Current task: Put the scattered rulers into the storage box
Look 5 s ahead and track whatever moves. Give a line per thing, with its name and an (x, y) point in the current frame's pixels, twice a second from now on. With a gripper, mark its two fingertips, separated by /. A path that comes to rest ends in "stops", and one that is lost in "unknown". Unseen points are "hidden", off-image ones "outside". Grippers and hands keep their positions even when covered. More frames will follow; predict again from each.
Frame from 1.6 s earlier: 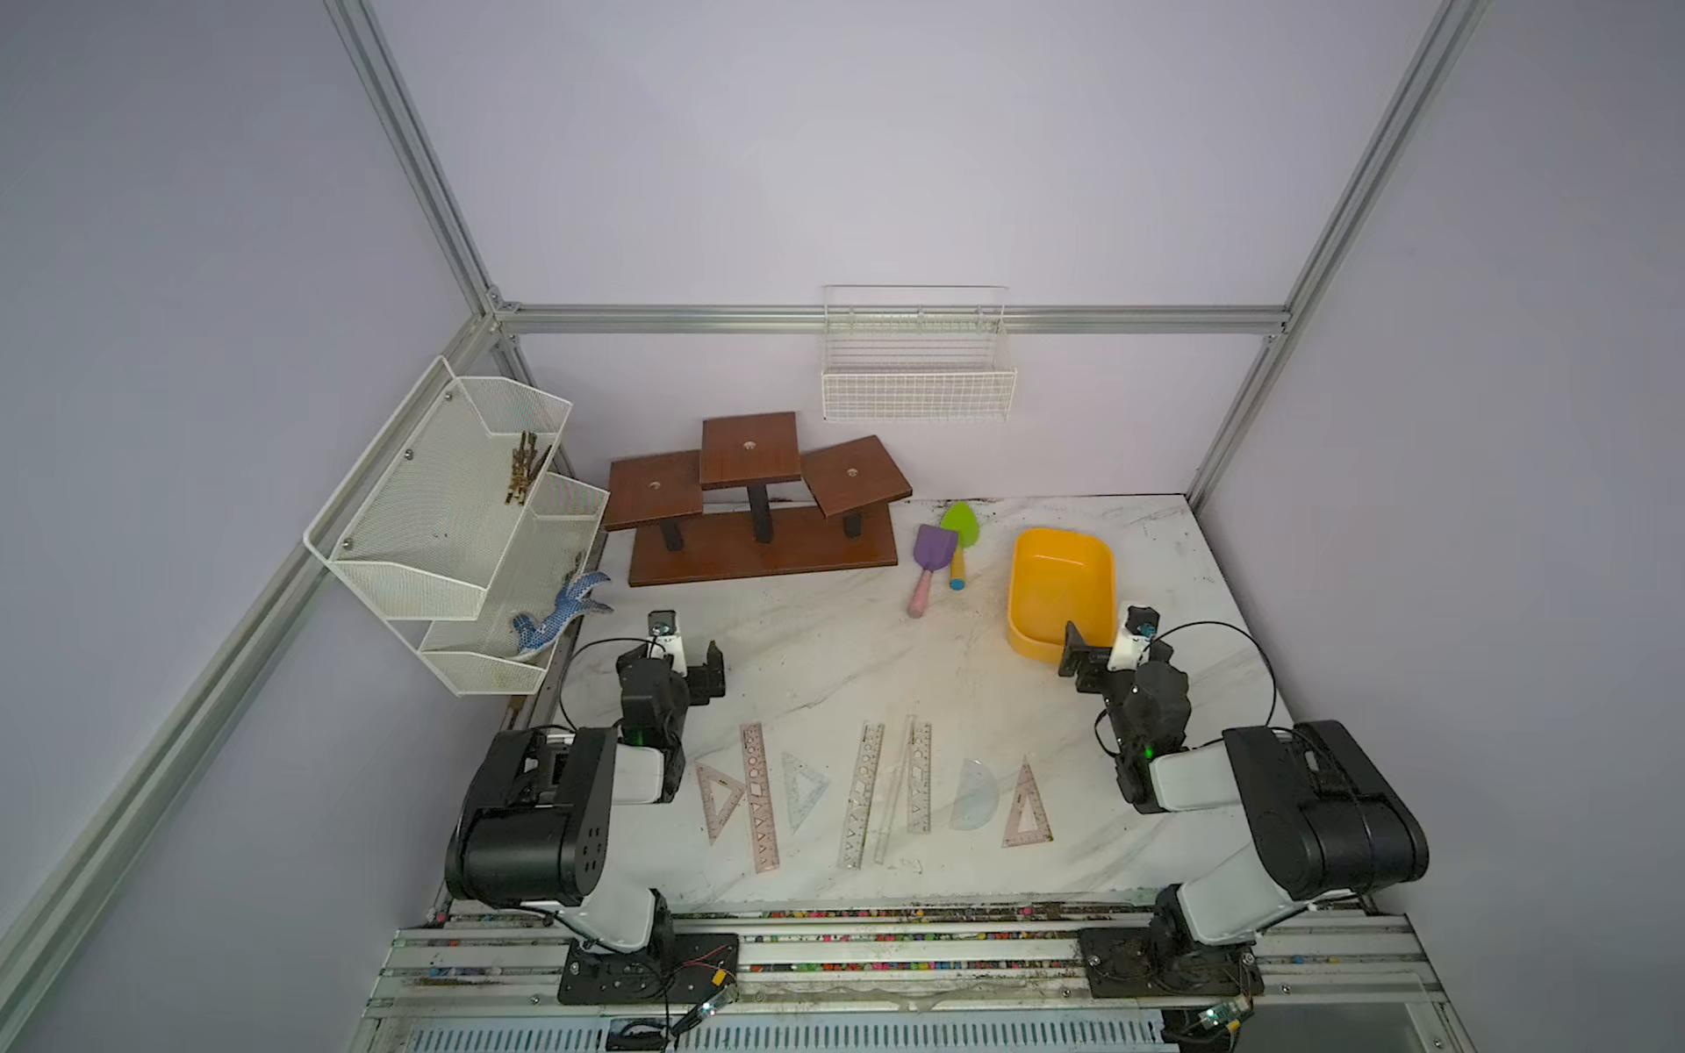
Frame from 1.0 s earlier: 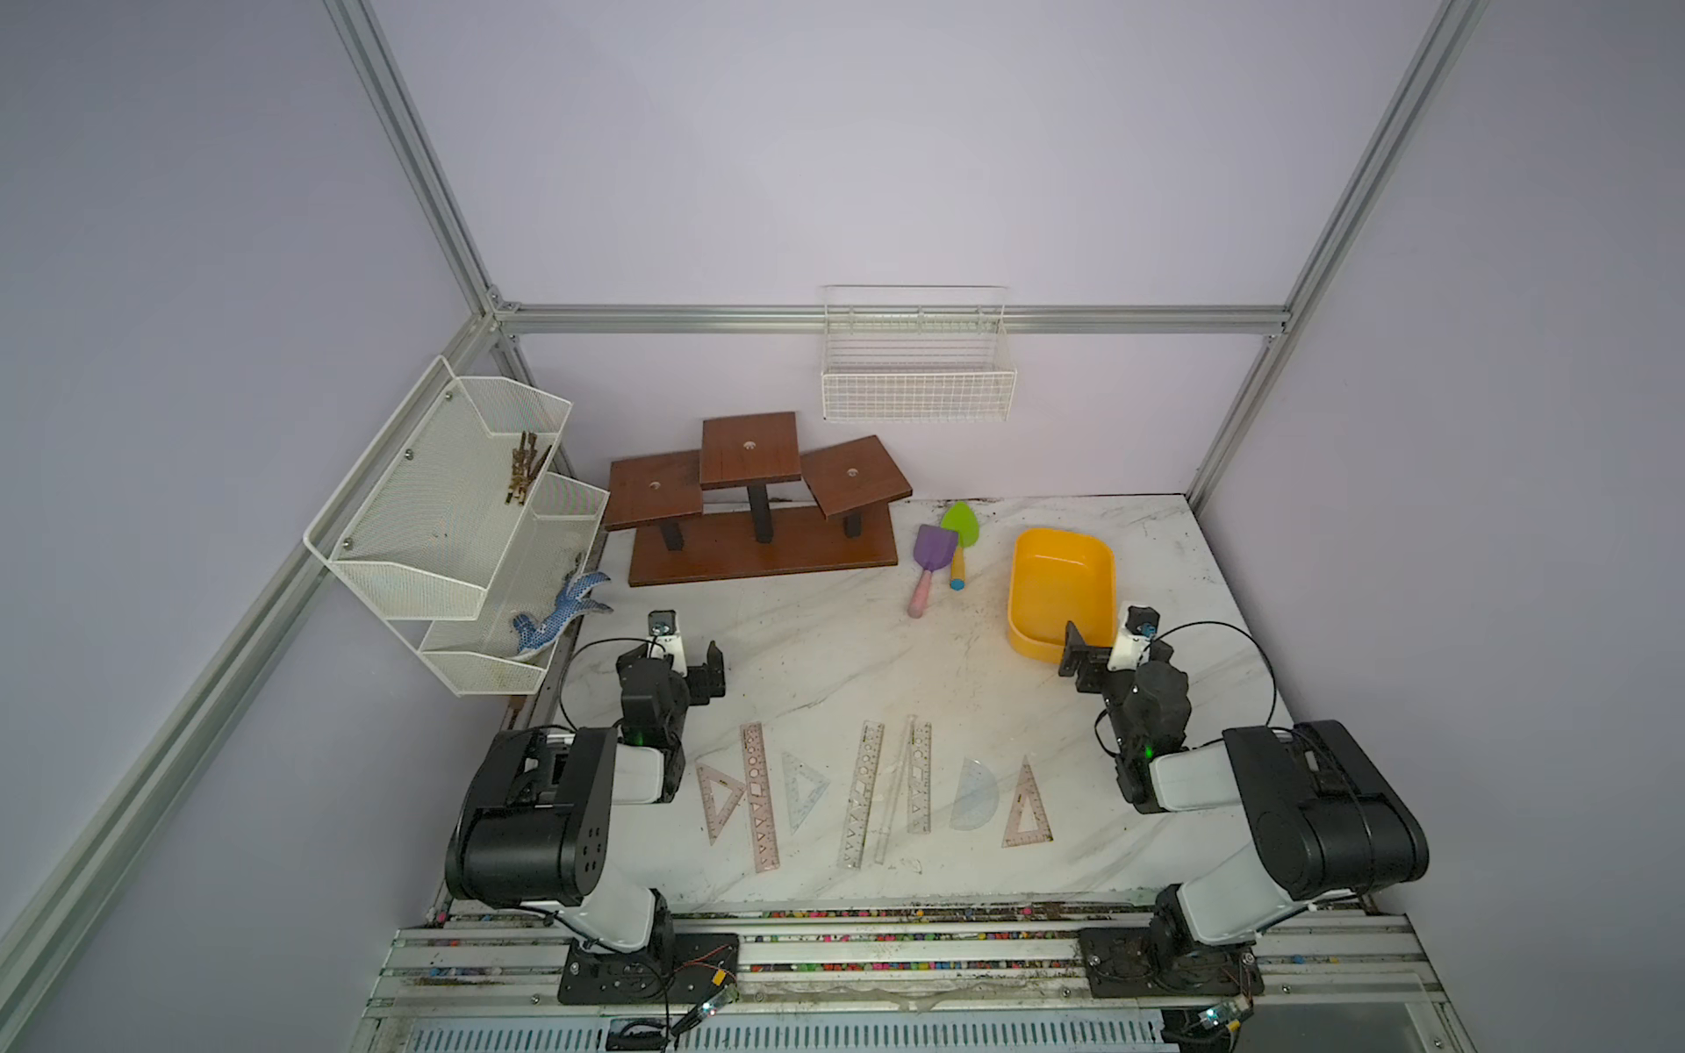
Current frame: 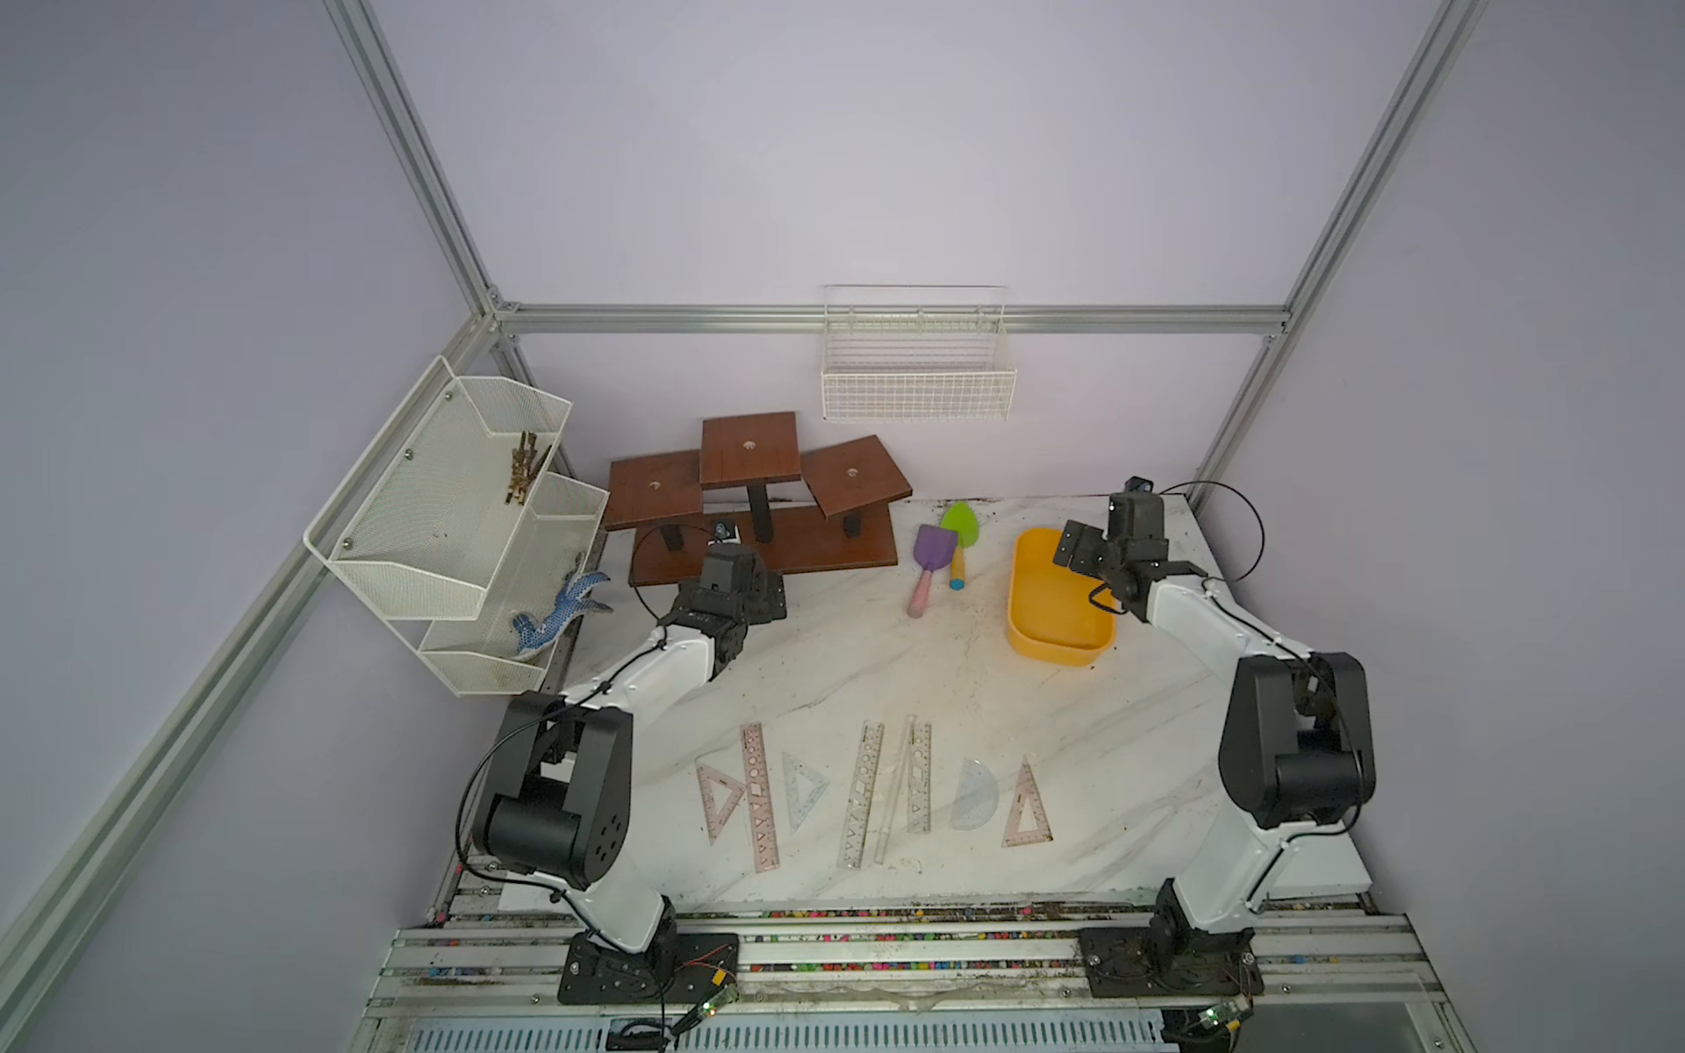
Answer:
yellow storage box: (1061, 595) (1060, 595) (1059, 595) (1047, 598) (1009, 620) (975, 637) (917, 638) (842, 623) stops
robot's left gripper: (707, 588)/(770, 581) (728, 592)/(789, 586) (737, 603)/(796, 597) (737, 603)/(797, 597) (737, 595)/(797, 588) (744, 593)/(805, 587) (729, 593)/(792, 585) (710, 599)/(774, 585) (723, 620)/(784, 604) (731, 625)/(791, 609) (750, 679)/(801, 667)
robot's right gripper: (1067, 536)/(1126, 554) (1085, 536)/(1135, 553) (1088, 570)/(1114, 578) (1089, 589)/(1095, 591) (1057, 602)/(1062, 603) (1012, 635)/(1017, 636) (948, 603)/(954, 603) (883, 602)/(888, 603) (882, 594)/(888, 595) (876, 592)/(892, 594) (882, 611)/(898, 610)

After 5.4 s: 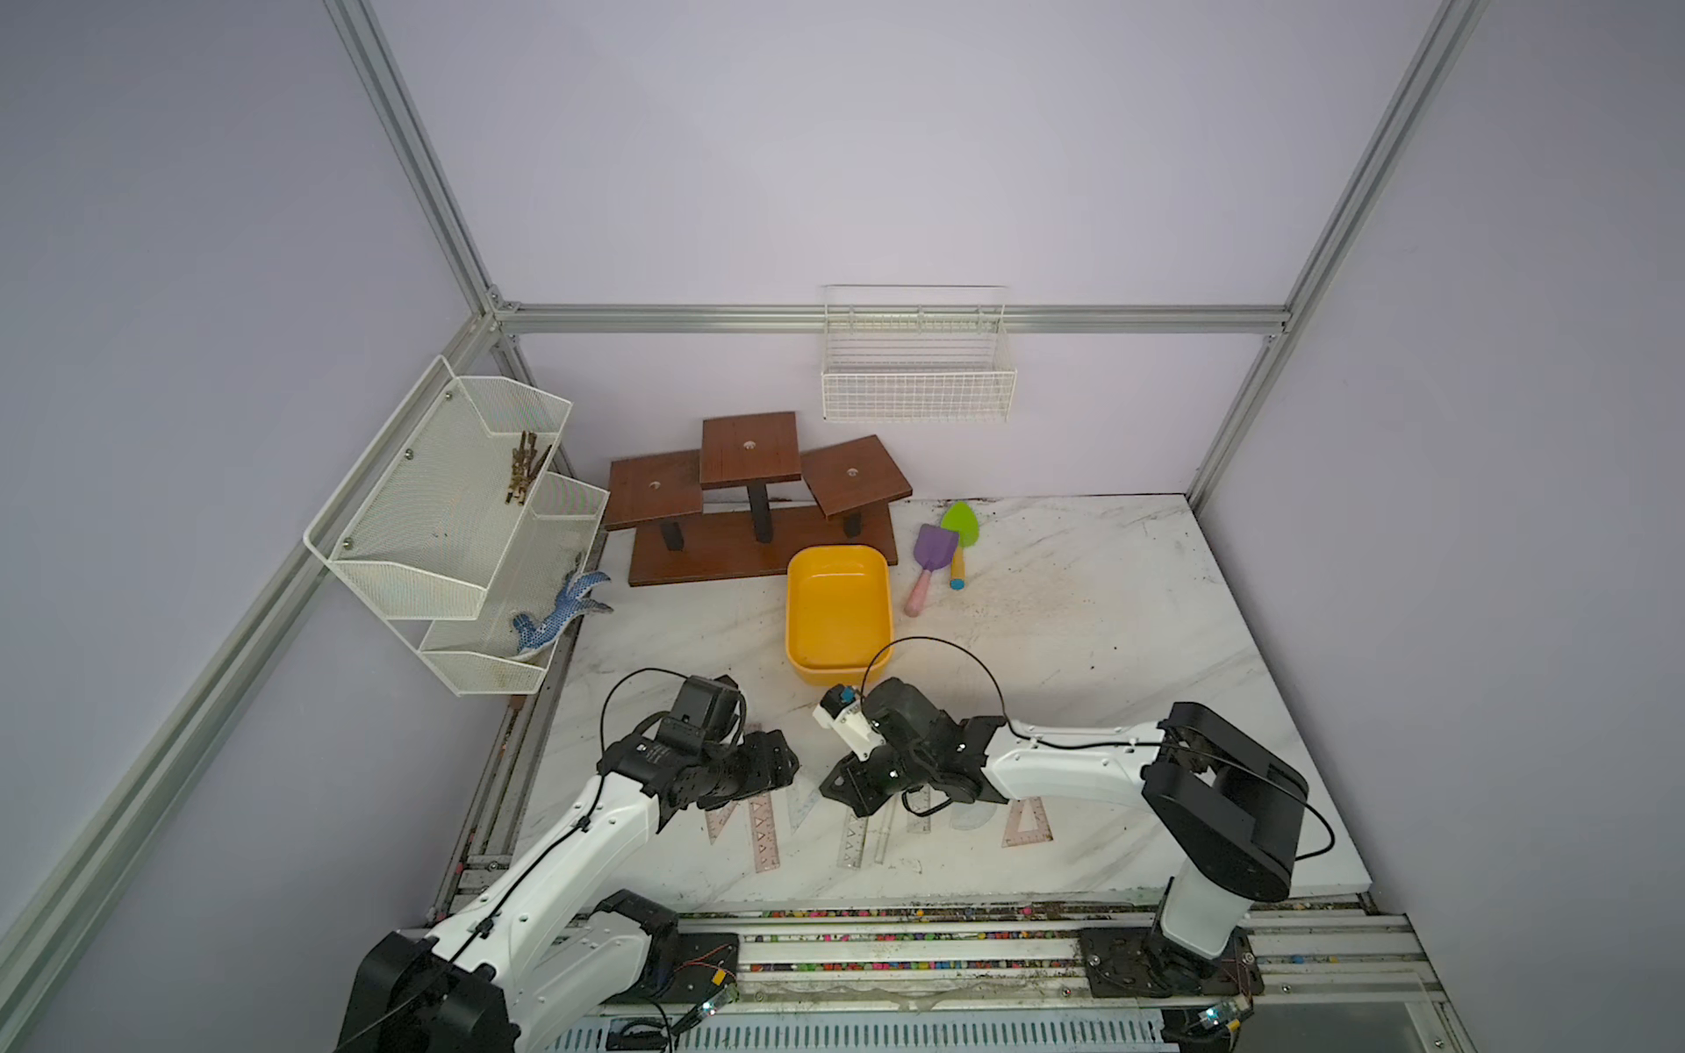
robot's left gripper: (749, 779)/(797, 762) (699, 771)/(747, 742) (700, 774)/(749, 744) (710, 768)/(757, 739) (745, 756)/(791, 730) (761, 755)/(804, 731) (762, 757)/(806, 732) (776, 758)/(817, 736) (788, 755)/(826, 732) (792, 802)/(834, 780) (807, 804)/(849, 785)
robot's right gripper: (821, 790)/(826, 786) (773, 821)/(776, 817) (779, 819)/(782, 816) (803, 816)/(807, 812) (815, 769)/(817, 767) (826, 775)/(829, 774) (827, 780)/(829, 779) (828, 777)/(830, 775) (833, 769)/(835, 769) (844, 759)/(846, 758) (858, 750)/(860, 749)

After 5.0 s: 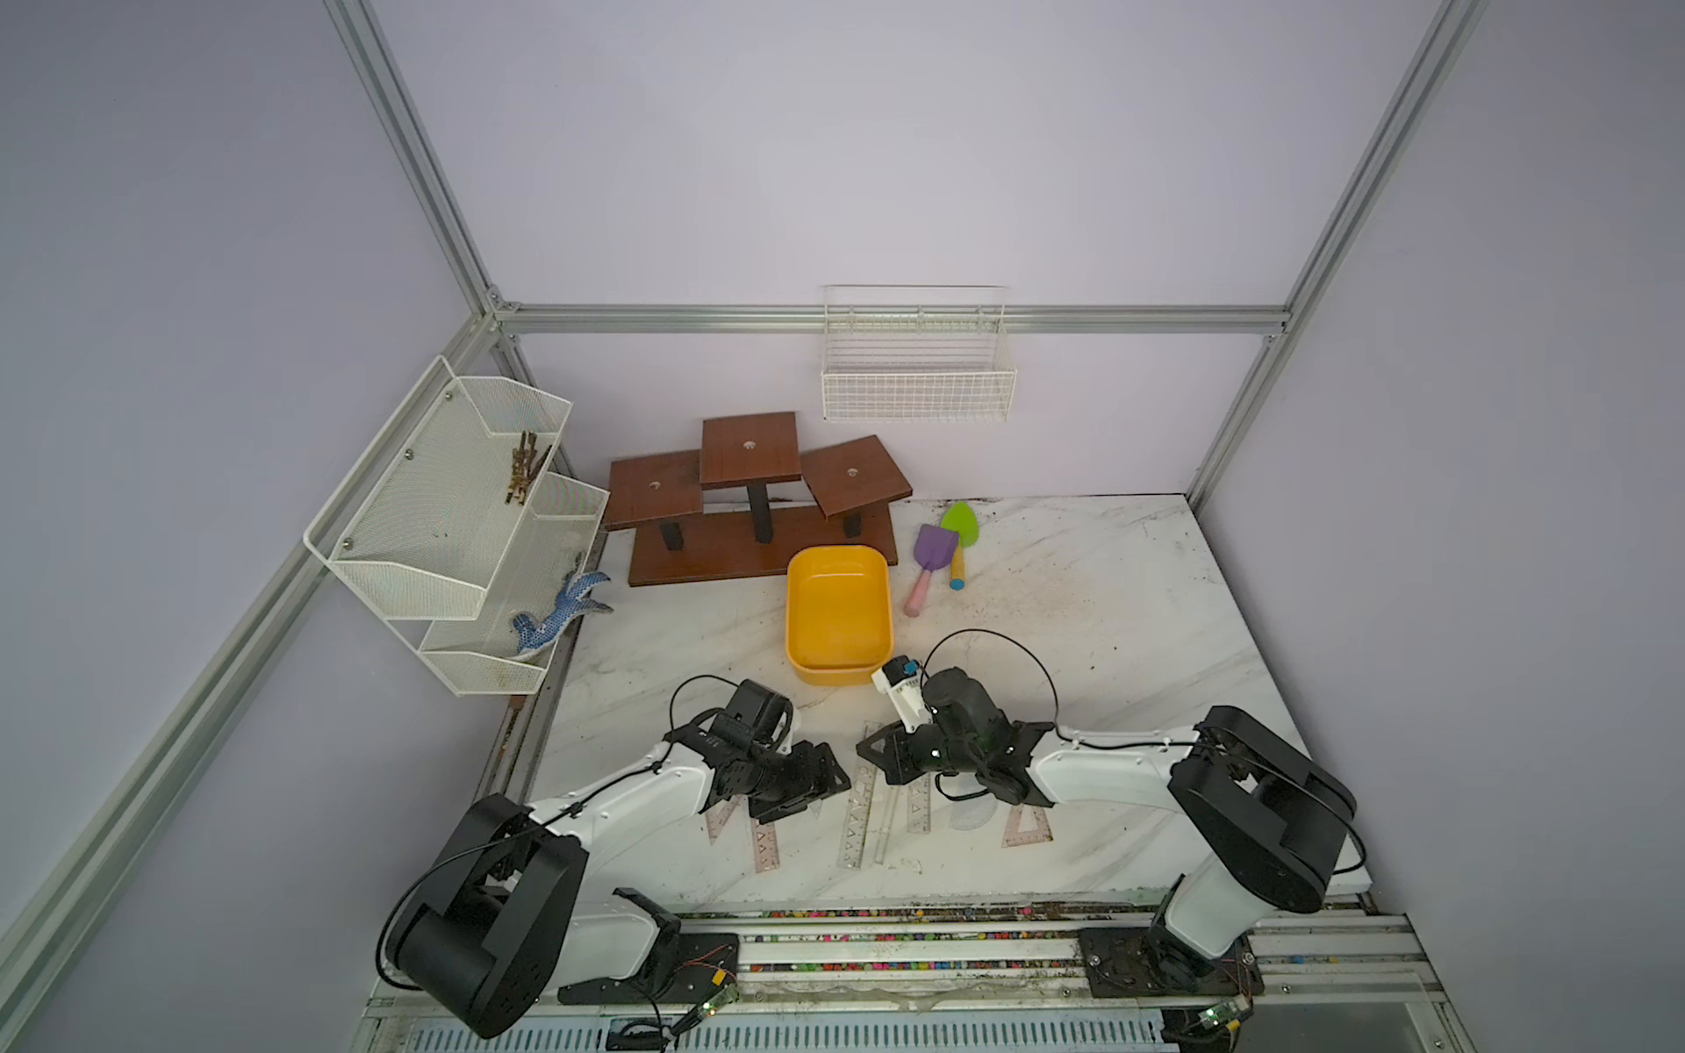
robot's left gripper: (807, 804)/(849, 785) (817, 787)/(858, 770) (768, 764)/(810, 742) stops
robot's right gripper: (858, 750)/(860, 749) (850, 755)/(852, 754) (831, 753)/(833, 753) (832, 762)/(834, 761) stops

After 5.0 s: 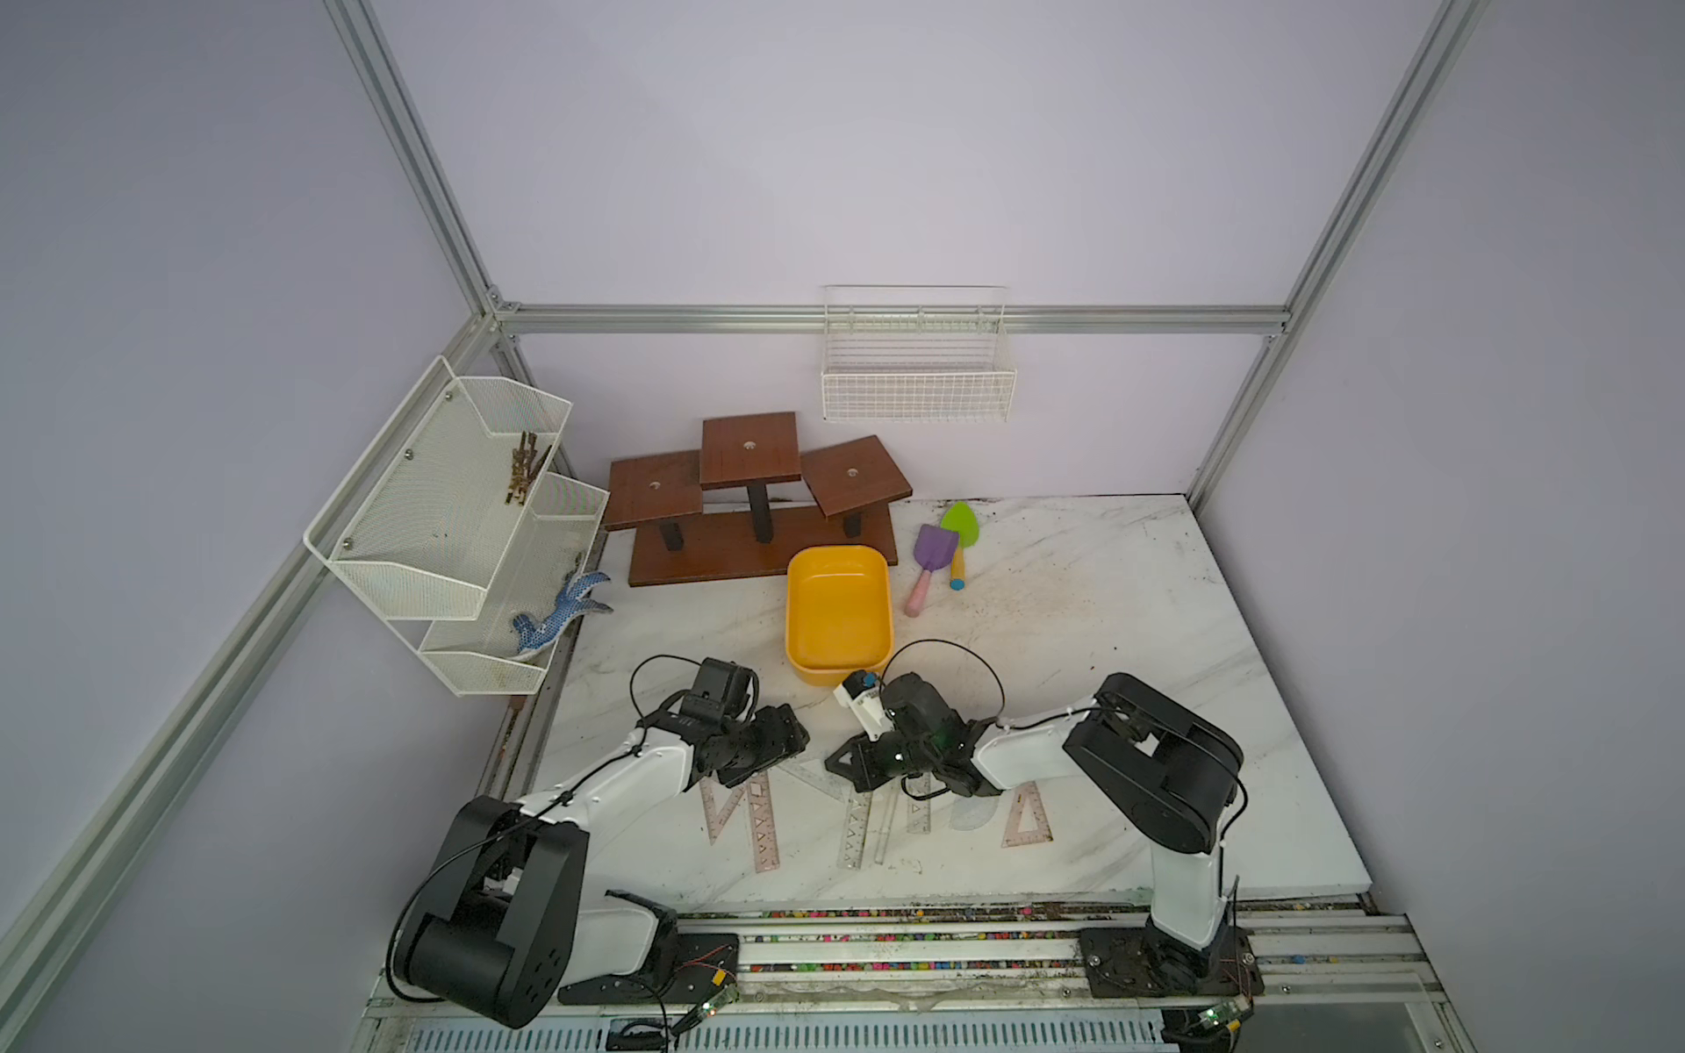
clear triangle ruler: (821, 771) (821, 771) (825, 771) (831, 765) (850, 716) (866, 732) (856, 690) (825, 594) (819, 617) stops
robot's left gripper: (763, 759)/(807, 737) (769, 757)/(811, 734) (779, 755)/(815, 736) (808, 744)/(809, 743) (844, 699)/(845, 698) (862, 696)/(863, 696) (837, 679)/(857, 671) (754, 659)/(790, 646) (743, 669)/(781, 655) stops
robot's right gripper: (827, 766)/(829, 765) (827, 766)/(829, 766) (828, 766)/(830, 765) (830, 765)/(832, 764) (858, 704)/(870, 697) (873, 723)/(878, 721) (860, 682)/(862, 683) (804, 580)/(807, 581) (810, 611)/(814, 611) stops

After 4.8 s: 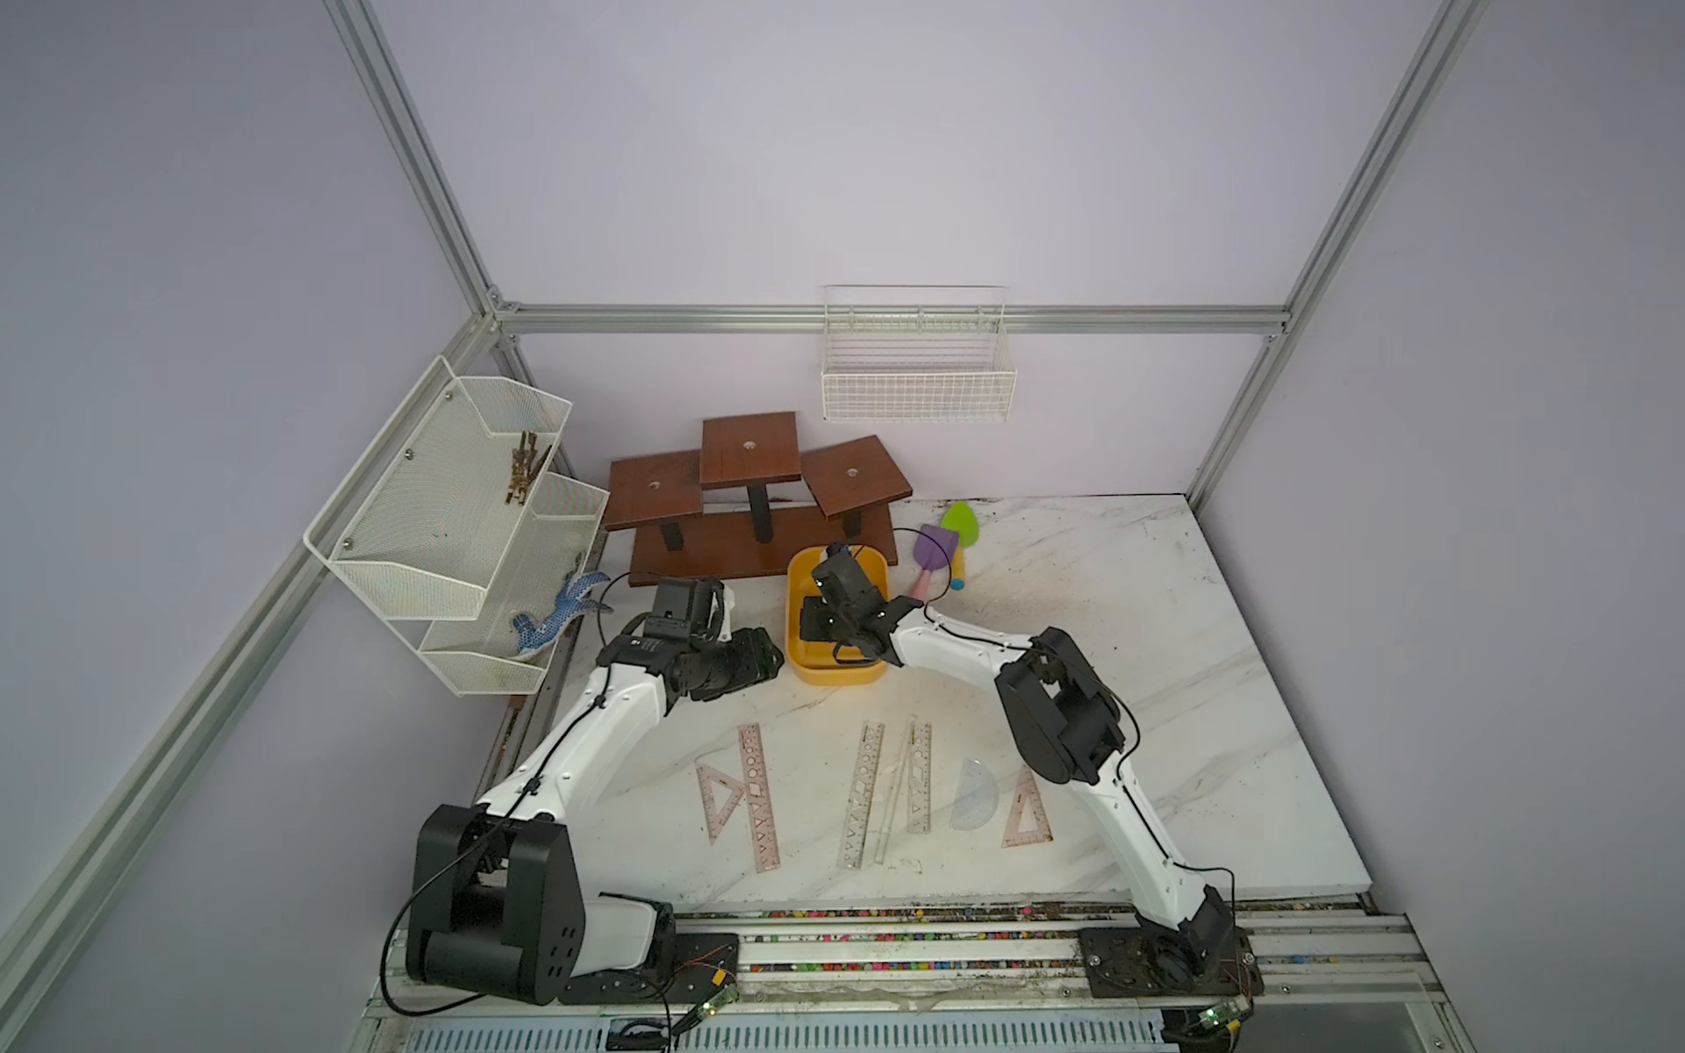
robot's left gripper: (744, 671)/(783, 657) (746, 673)/(784, 659) (744, 673)/(782, 659) (796, 738)/(840, 731) (802, 790)/(846, 780) (804, 791)/(845, 781) (804, 798)/(842, 786) (807, 798)/(834, 787) (816, 789)/(841, 779) stops
robot's right gripper: (805, 615)/(808, 616) (803, 618)/(816, 618) (798, 594)/(829, 590) (866, 681)/(891, 675) (878, 784)/(901, 778) (863, 789)/(883, 784) (836, 778)/(855, 773) (846, 765)/(848, 765) stops

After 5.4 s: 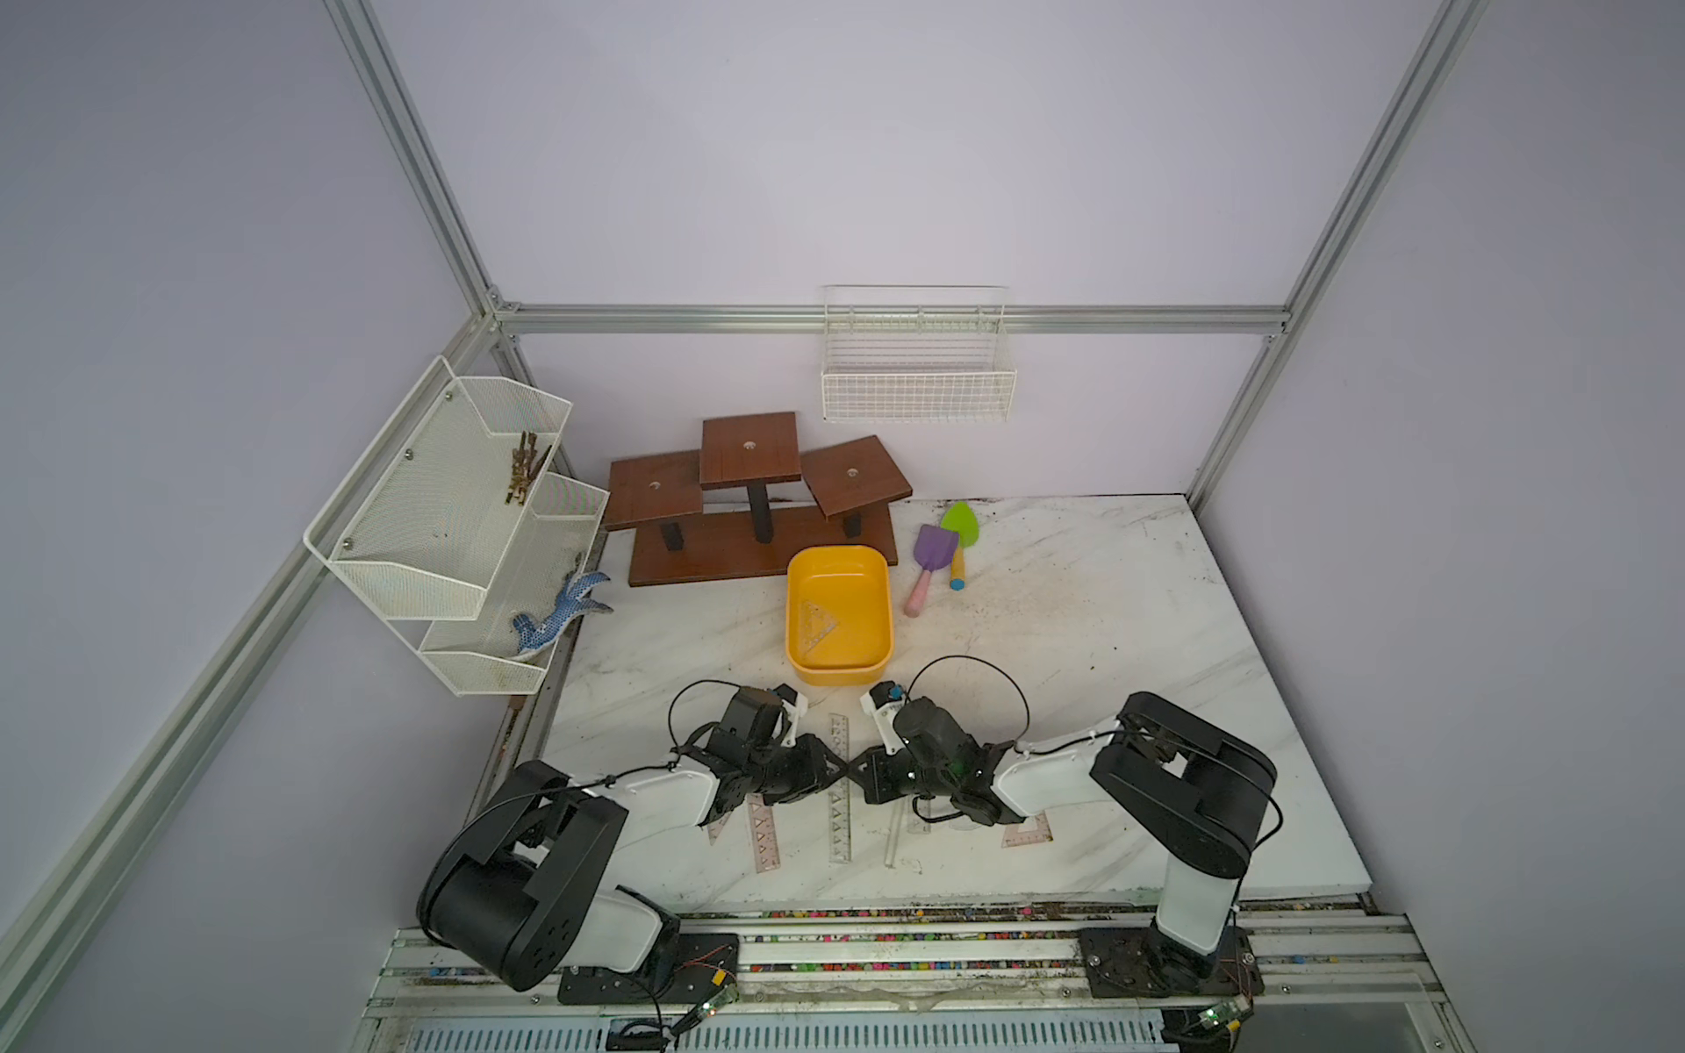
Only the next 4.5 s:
clear straight stencil ruler: (840, 787) (841, 762) (852, 669) (862, 616) stops
robot's left gripper: (832, 778)/(845, 772) (835, 774)/(837, 774) (848, 637)/(849, 637) (867, 599)/(867, 598) (858, 600)/(859, 599) (855, 594)/(857, 593) (861, 615)/(865, 611) (850, 625)/(872, 612) (846, 637)/(877, 630) (835, 753)/(867, 750)
robot's right gripper: (848, 769)/(851, 769) (865, 758)/(867, 758) (890, 656)/(898, 657) (900, 646)/(906, 648) (899, 646)/(905, 649) (899, 645)/(904, 648) (899, 644)/(904, 647) (900, 642)/(906, 645) (910, 707)/(922, 708) (907, 785)/(920, 785)

